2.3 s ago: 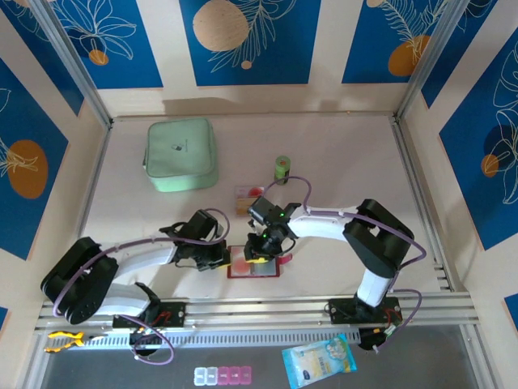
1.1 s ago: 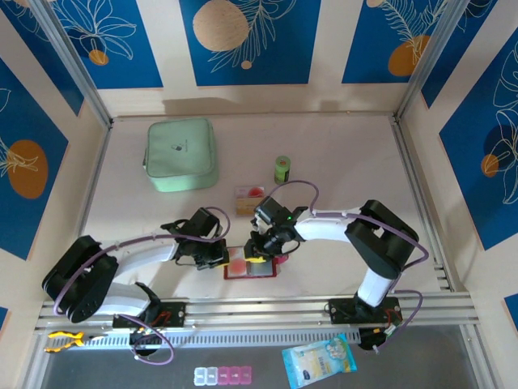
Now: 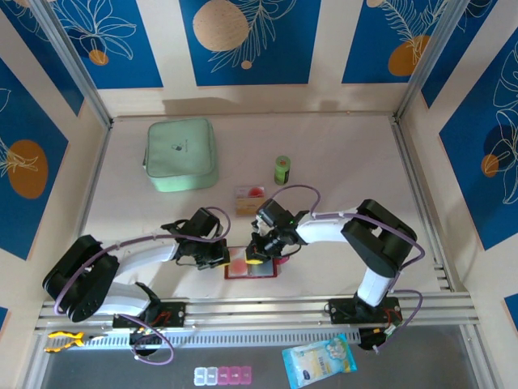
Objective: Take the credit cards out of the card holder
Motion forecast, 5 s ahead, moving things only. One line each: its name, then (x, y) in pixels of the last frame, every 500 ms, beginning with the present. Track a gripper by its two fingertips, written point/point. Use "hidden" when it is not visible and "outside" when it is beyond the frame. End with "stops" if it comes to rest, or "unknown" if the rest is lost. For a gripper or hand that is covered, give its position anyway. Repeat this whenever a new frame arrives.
red and white credit card: (239, 262) (242, 261) (244, 261) (247, 261) (255, 260) (253, 261) (258, 244) (264, 224) (260, 198) (252, 186) (251, 190)
robot's left gripper: (228, 263)/(228, 263) (228, 263)/(228, 263) (228, 263)/(228, 263) (228, 263)/(228, 263) (226, 263)/(226, 263) (229, 260)/(229, 260) (230, 259)/(231, 259) (227, 256)/(229, 255) (218, 258)/(221, 256) (211, 258)/(216, 256) (208, 259)/(214, 256)
robot's right gripper: (248, 260)/(248, 260) (253, 258)/(253, 258) (251, 257)/(253, 258) (256, 257)/(256, 257) (262, 255)/(262, 255) (255, 258)/(258, 258) (258, 253)/(259, 253) (267, 223)/(268, 223) (265, 196)/(265, 196) (257, 184)/(257, 183) (256, 185)/(256, 182)

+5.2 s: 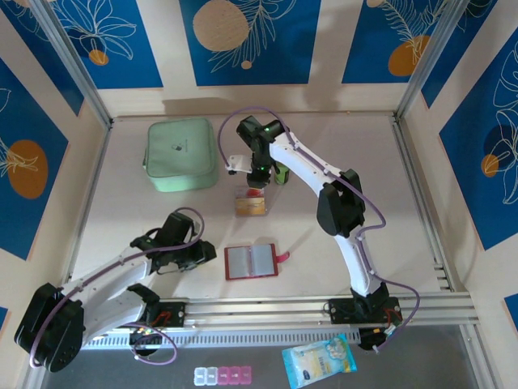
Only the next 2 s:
robot's left gripper: (207, 259)/(214, 256) (185, 248)/(210, 238) (156, 221)/(184, 215) (145, 201)/(175, 200) (148, 186)/(177, 186)
robot's right gripper: (257, 185)/(257, 180) (271, 189)/(281, 165) (309, 201)/(332, 188) (326, 191)/(352, 189) (323, 181)/(348, 178)

